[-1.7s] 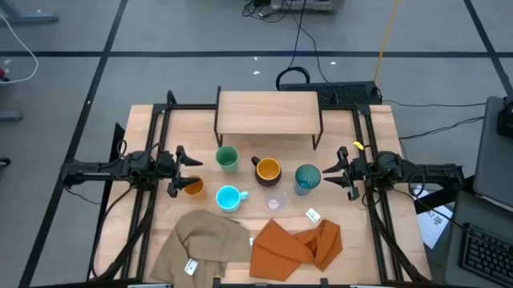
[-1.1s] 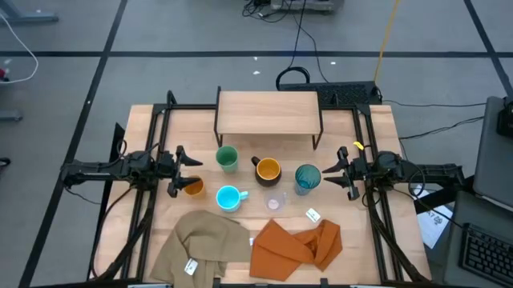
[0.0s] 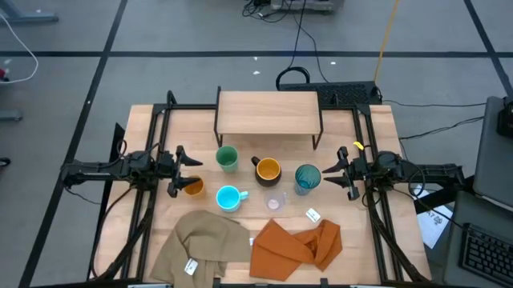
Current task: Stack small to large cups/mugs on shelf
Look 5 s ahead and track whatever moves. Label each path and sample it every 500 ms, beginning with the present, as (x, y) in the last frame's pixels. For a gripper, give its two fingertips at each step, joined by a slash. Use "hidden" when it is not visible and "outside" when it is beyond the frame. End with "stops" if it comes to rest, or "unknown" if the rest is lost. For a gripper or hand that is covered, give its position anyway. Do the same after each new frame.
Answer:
robot's left gripper: (203, 165)/(201, 180) (203, 165)/(201, 180) (201, 162)/(199, 177) (201, 162)/(198, 177) (201, 160)/(199, 175) (201, 160)/(199, 176) (201, 162)/(200, 172) (200, 167)/(200, 168) stops
robot's right gripper: (322, 180)/(321, 175) (322, 180)/(321, 175) (322, 180)/(321, 175) (322, 180)/(321, 175) (323, 179)/(322, 174) (323, 179)/(322, 174) (322, 173)/(322, 172) (322, 169)/(322, 169) (321, 170)/(321, 169) (321, 168)/(320, 162) (322, 168)/(321, 154)

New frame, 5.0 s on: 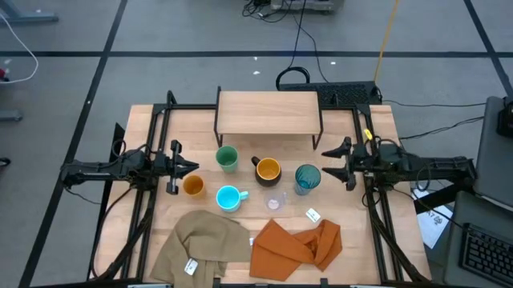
teal patterned tumbler: (306, 179) (306, 179) (306, 179) (306, 179) (306, 179) (306, 179) (306, 179) (307, 180) (308, 180) (308, 175) (308, 168)
robot's right gripper: (322, 168)/(321, 154) (315, 168)/(316, 154) (315, 172)/(317, 159) (311, 173)/(313, 160) (307, 173)/(309, 161) (307, 174)/(309, 161) (307, 171)/(308, 164) (308, 168)/(308, 167) (308, 168)/(308, 168) (309, 165)/(309, 165) (314, 152)/(314, 152)

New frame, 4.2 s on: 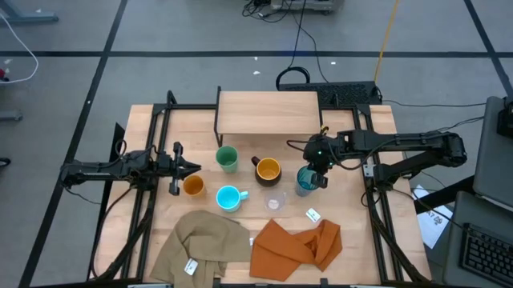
teal patterned tumbler: (308, 180) (308, 172) (309, 165) (297, 154) (296, 142) (299, 119) (301, 107) (304, 104) (308, 99) (308, 98) (308, 85)
robot's right gripper: (308, 168)/(308, 167) (307, 161)/(307, 161) (314, 150)/(314, 150) (308, 138)/(308, 138) (309, 127)/(309, 127) (312, 113)/(312, 113) (315, 107)/(315, 107) (317, 103)/(317, 102) (316, 100)/(316, 100) (313, 87)/(313, 87) (315, 73)/(315, 73)

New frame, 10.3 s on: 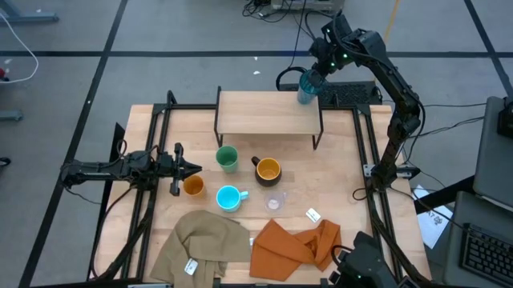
robot's right gripper: (310, 73)/(312, 71) (312, 72)/(314, 69) (310, 73)/(312, 70) (310, 74)/(313, 70) (311, 73)/(315, 68) (307, 67)/(311, 62) (323, 78)/(326, 69) (327, 125)/(327, 115) (330, 140)/(330, 131) (312, 152)/(312, 144) (308, 155)/(308, 147)

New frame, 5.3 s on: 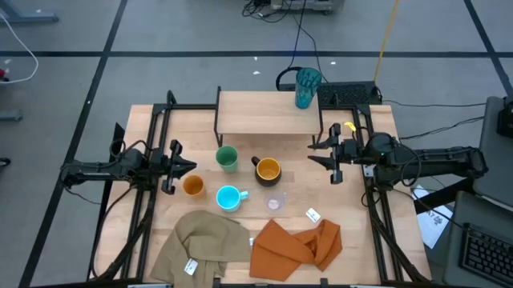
robot's left gripper: (197, 165)/(196, 166) (196, 161)/(195, 163) (195, 156)/(195, 158) (200, 149)/(200, 159) (217, 156)/(217, 166) (221, 160)/(221, 169) (225, 160)/(225, 169) (225, 159)/(225, 167) (225, 161)/(225, 169) stops

